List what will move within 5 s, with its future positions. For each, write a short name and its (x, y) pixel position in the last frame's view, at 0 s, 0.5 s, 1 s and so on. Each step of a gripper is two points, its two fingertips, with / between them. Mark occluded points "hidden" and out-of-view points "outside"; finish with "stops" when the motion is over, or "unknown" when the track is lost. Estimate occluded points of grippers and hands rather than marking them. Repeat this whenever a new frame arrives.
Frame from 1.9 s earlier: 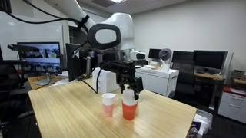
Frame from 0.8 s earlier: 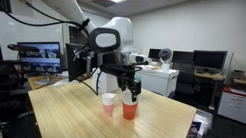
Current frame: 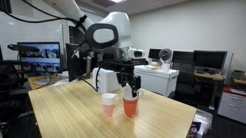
gripper: (134, 97)/(126, 93) (133, 94)/(124, 91) (135, 88)/(123, 84) (136, 79)/(124, 76) (136, 69)/(124, 69) (140, 73)/(129, 72) (144, 73)/(133, 73) (147, 75)/(136, 74) (146, 75)/(135, 74) (145, 79)/(134, 77) (142, 80)/(135, 79)

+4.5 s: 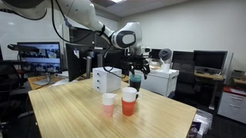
translucent teal cup: (135, 82) (135, 82) (134, 83) (134, 83) (134, 84) (133, 84) (133, 84) (133, 84) (133, 84) (133, 83) (134, 77)
gripper: (145, 79)/(134, 77) (142, 80)/(135, 79) (141, 78)/(136, 78) (145, 75)/(134, 74) (142, 78)/(129, 77) (138, 77)/(125, 76) (138, 78)/(125, 76) (139, 79)/(126, 78) (139, 80)/(126, 79) (138, 81)/(128, 80) (138, 80)/(128, 79)

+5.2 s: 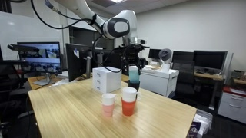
translucent teal cup: (134, 75) (135, 66) (127, 67) (115, 78) (105, 86) (100, 97) (103, 100) (107, 100) (106, 100) stops
gripper: (139, 75)/(129, 75) (140, 63)/(130, 64) (132, 63)/(122, 64) (120, 74)/(110, 74) (109, 84)/(100, 84) (104, 86)/(93, 86) (109, 82)/(98, 82) (108, 86)/(94, 86) (112, 94)/(97, 94) (113, 99)/(98, 100) (111, 102)/(98, 104)

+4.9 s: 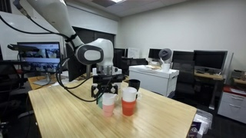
translucent teal cup: (105, 100) (105, 99) (104, 94) (107, 89) (108, 89) (107, 90) (105, 91) (103, 91) (103, 91) (102, 92) (101, 93)
gripper: (111, 102)/(98, 104) (111, 101)/(99, 103) (110, 95)/(98, 99) (114, 88)/(104, 94) (115, 87)/(107, 95) (114, 87)/(107, 96) (112, 87)/(105, 96) (109, 86)/(103, 95) (109, 85)/(104, 94) (108, 86)/(103, 96) (107, 86)/(102, 97)

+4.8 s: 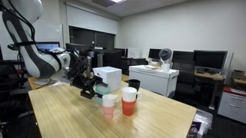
translucent teal cup: (102, 92) (99, 93) (97, 94) (97, 94) (99, 92) (93, 94) (89, 96) (88, 97) (90, 96) (93, 94) (97, 93)
gripper: (108, 86)/(103, 96) (107, 86)/(101, 97) (109, 82)/(102, 94) (113, 75)/(102, 85) (109, 78)/(96, 87) (103, 82)/(88, 88) (99, 86)/(83, 88) (97, 86)/(81, 88) (92, 87)/(79, 86) (98, 87)/(87, 87) (97, 91)/(91, 91)

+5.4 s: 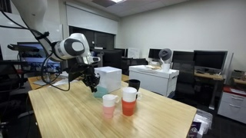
translucent teal cup: (100, 92) (99, 90) (100, 90) (101, 90) (101, 90) (95, 96) (88, 104) (85, 110) stops
gripper: (96, 92)/(94, 92) (98, 90)/(97, 90) (106, 84)/(106, 84) (107, 84)/(107, 84) (105, 86)/(105, 86) (100, 90)/(100, 90) (95, 96)/(95, 96) (92, 102)/(91, 102) (98, 101)/(86, 102) (108, 82)/(90, 84) (115, 71)/(99, 71)

